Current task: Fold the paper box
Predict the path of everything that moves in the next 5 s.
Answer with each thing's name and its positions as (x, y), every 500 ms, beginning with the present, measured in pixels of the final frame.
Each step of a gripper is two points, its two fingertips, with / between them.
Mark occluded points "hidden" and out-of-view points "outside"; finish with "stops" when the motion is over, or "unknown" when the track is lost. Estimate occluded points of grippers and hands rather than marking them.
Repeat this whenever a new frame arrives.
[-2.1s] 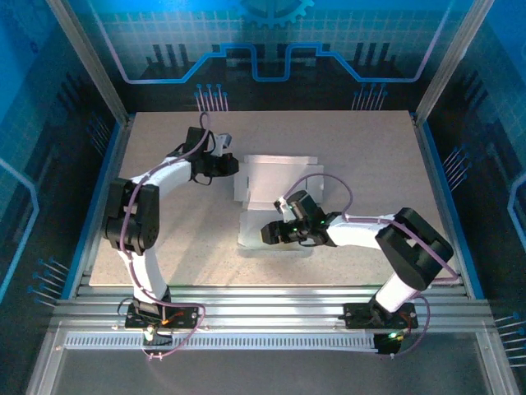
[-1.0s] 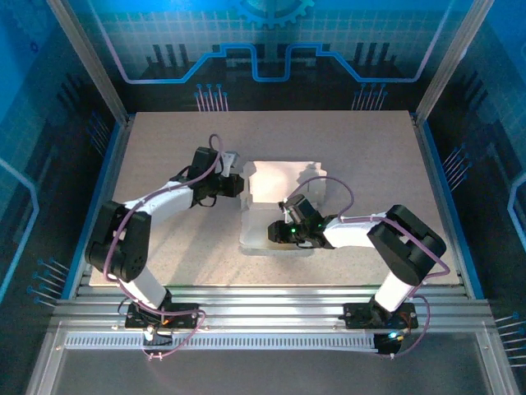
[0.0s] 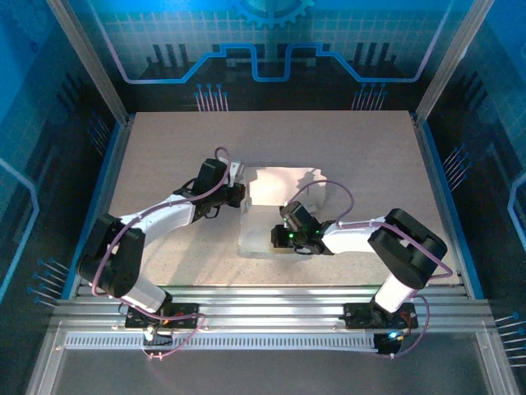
robot's left gripper: (243, 191)/(243, 191) (244, 193)/(244, 193) (245, 195)/(246, 195) (243, 197)/(244, 197) (246, 199)/(247, 199) (247, 199)/(247, 199) (247, 200)/(247, 200) (247, 202)/(247, 202) stops
robot's right gripper: (273, 236)/(275, 236) (274, 236)/(275, 236) (274, 236)/(275, 236) (274, 236)/(275, 236) (273, 236)/(274, 236) (272, 237)/(273, 237) (272, 236)/(273, 236) (268, 228)/(273, 225) (269, 194)/(281, 180) (266, 187)/(276, 174) (261, 172)/(268, 165)

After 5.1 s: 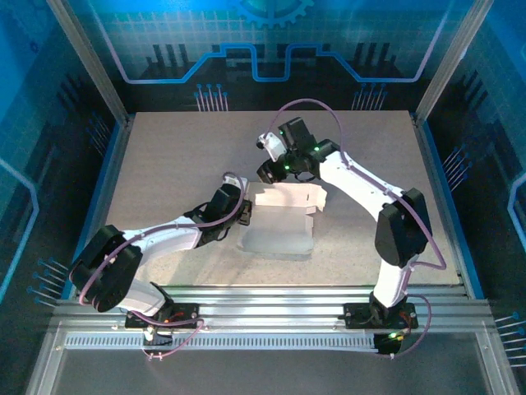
white and blue paper box: (280, 220) (280, 220) (280, 220) (281, 219) (281, 219) (281, 219) (281, 219) (281, 219) (281, 219) (274, 225) (271, 226)
robot's left gripper: (247, 205)/(247, 205) (247, 205)/(247, 205) (246, 205)/(246, 205) (237, 223)/(241, 224) (234, 219)/(241, 221) (223, 211)/(230, 211) (234, 202)/(242, 204) (238, 200)/(247, 202) (243, 199)/(252, 202) (245, 195)/(251, 198) (250, 192)/(253, 194)
robot's right gripper: (260, 174)/(267, 169) (259, 180)/(266, 175) (261, 185)/(267, 179) stops

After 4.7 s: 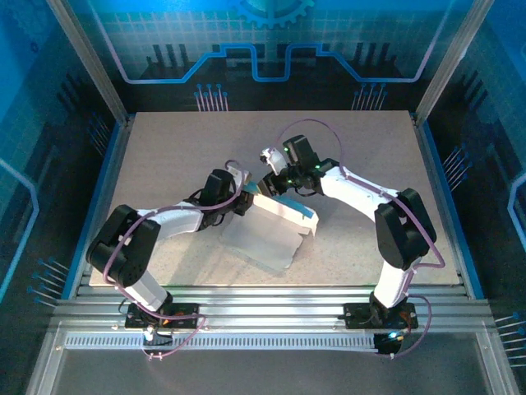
white and blue paper box: (269, 227) (273, 225) (268, 225) (266, 224) (264, 217) (263, 209) stops
robot's left gripper: (246, 194)/(251, 196) (251, 192)/(254, 193) (251, 190)/(253, 191) (249, 189)/(252, 191) (241, 183)/(244, 183) (232, 184)/(235, 184) (219, 188)/(232, 188) (223, 192)/(248, 194) (237, 206)/(262, 209) (241, 210)/(265, 211) (242, 216)/(266, 215)
robot's right gripper: (259, 187)/(265, 182) (261, 186)/(267, 182) (259, 187)/(265, 184) (258, 185)/(266, 182) (279, 162)/(291, 158) (294, 182)/(308, 181) (296, 183)/(309, 182) (297, 179)/(310, 178) (295, 180)/(311, 182) (288, 173)/(302, 175) (285, 168)/(298, 170)

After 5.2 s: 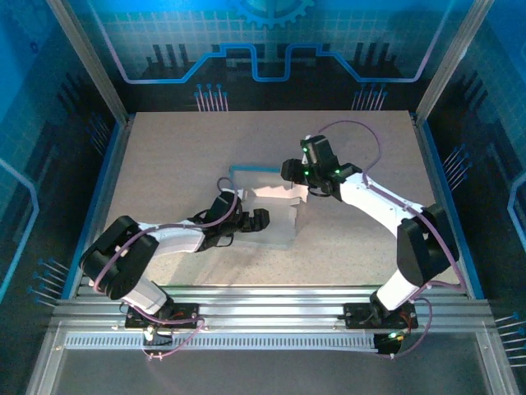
robot's right gripper: (285, 170)/(298, 172) (287, 172)/(297, 175) (287, 175)/(293, 178) (292, 174)/(301, 178) (300, 188)/(309, 190) (297, 195)/(306, 198) (299, 190)/(309, 194) stops

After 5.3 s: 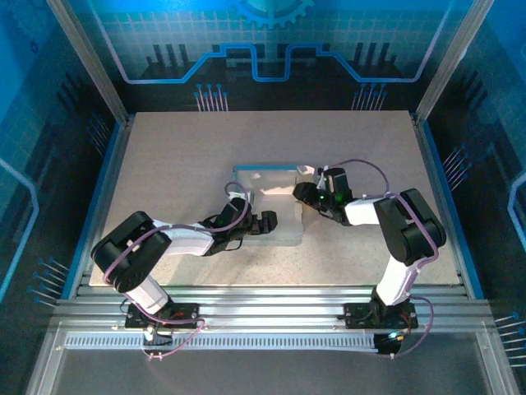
robot's right gripper: (295, 190)/(303, 195) (290, 191)/(298, 195) (287, 194)/(294, 197) (285, 195)/(293, 198) (289, 191)/(297, 193) (303, 190)/(313, 191) (307, 169)/(317, 168) (304, 170)/(312, 169) (302, 172)/(307, 172) (304, 177)/(306, 177) (299, 179)/(300, 178)

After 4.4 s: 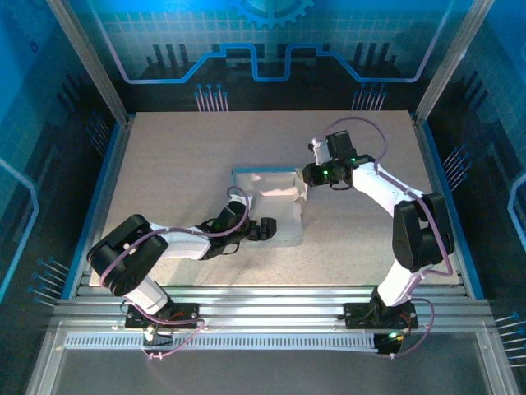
white and blue paper box: (267, 207) (266, 207) (268, 206) (268, 208) (266, 210) (263, 212) (257, 215) (254, 218) stops
robot's left gripper: (249, 221)/(273, 224) (249, 222)/(273, 222) (252, 220)/(276, 221) (253, 220)/(277, 221) (256, 209)/(280, 213) (241, 173)/(265, 172) (220, 170)/(241, 162) (228, 170)/(247, 162) (243, 176)/(261, 170) (247, 176)/(264, 170) (248, 175)/(264, 170)
robot's right gripper: (304, 176)/(306, 176) (301, 178)/(303, 178) (296, 179)/(297, 179) (297, 184)/(298, 184) (295, 184)/(297, 183) (289, 182)/(291, 182) (272, 182)/(273, 180) (266, 185)/(268, 183) (266, 186)/(268, 184) (265, 187)/(267, 185) (262, 188)/(267, 185)

